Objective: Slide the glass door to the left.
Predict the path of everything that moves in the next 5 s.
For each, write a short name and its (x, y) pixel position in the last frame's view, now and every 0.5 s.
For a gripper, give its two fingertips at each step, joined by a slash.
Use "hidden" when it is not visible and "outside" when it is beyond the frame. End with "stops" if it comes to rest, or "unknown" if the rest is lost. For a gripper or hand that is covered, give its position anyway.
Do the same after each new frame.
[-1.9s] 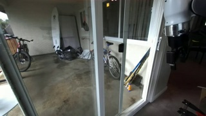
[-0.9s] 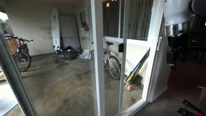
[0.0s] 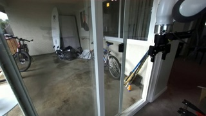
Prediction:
gripper: (163, 60)/(153, 62) (161, 54)/(150, 55) (160, 52)/(150, 51) (163, 50)/(154, 50) (164, 51)/(154, 51) (164, 51)/(154, 51) (167, 51)/(158, 51) (173, 53)/(167, 54) (174, 51)/(170, 53) (173, 51)/(168, 53) (172, 51)/(168, 53)

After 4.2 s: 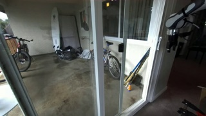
gripper: (174, 51)/(169, 52) (173, 51)/(168, 53) (171, 51)/(166, 53) (168, 52)/(163, 53) (162, 50)/(158, 52) (160, 49)/(157, 51) (161, 48)/(158, 50) (161, 47)/(157, 49) (160, 47)/(157, 48) (159, 45)/(155, 47) (159, 45)/(155, 47)

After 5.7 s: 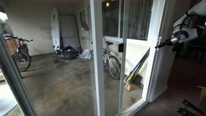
gripper: (159, 46)/(155, 48) (155, 51)/(152, 53) (153, 55)/(151, 58) (160, 49)/(157, 51) (162, 42)/(157, 43) (158, 43)/(154, 43) (157, 45)/(153, 46) (157, 46)/(153, 48) (159, 47)/(155, 50) (156, 48)/(153, 50) (157, 47)/(153, 49)

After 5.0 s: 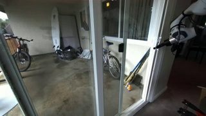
white-framed sliding glass door: (128, 53) (128, 53) (128, 53) (128, 53) (128, 53) (128, 53) (128, 53) (126, 54) (122, 54) (116, 55) (112, 56)
gripper: (157, 47)/(153, 49) (159, 48)/(156, 50) (170, 50)/(167, 52) (165, 46)/(162, 48) (159, 43)/(155, 45) (157, 45)/(153, 46) (156, 45)/(153, 47) (155, 47)/(152, 50) (153, 49)/(151, 52) (150, 50)/(148, 53) (148, 51)/(146, 54)

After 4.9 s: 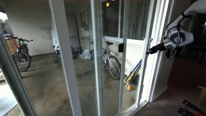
gripper: (148, 51)/(146, 54) (148, 52)/(146, 56) (148, 53)/(147, 56) (148, 53)/(147, 56) (148, 49)/(147, 52) (151, 50)/(151, 53) (155, 49)/(154, 52) (151, 47)/(149, 50) (152, 48)/(150, 50) (149, 47)/(147, 50) (144, 47)/(142, 50)

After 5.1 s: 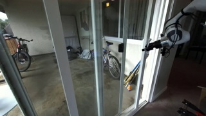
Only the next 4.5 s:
white-framed sliding glass door: (109, 56) (107, 57) (102, 57) (93, 58) (83, 60) (75, 61) (73, 61) (71, 61) stops
gripper: (144, 47)/(142, 50) (143, 48)/(141, 51) (140, 49)/(139, 53) (136, 51)/(136, 55) (132, 52)/(131, 57) (127, 53)/(127, 59) (125, 54)/(125, 60) (129, 57)/(129, 63) (137, 58)/(138, 64) (145, 62)/(147, 68)

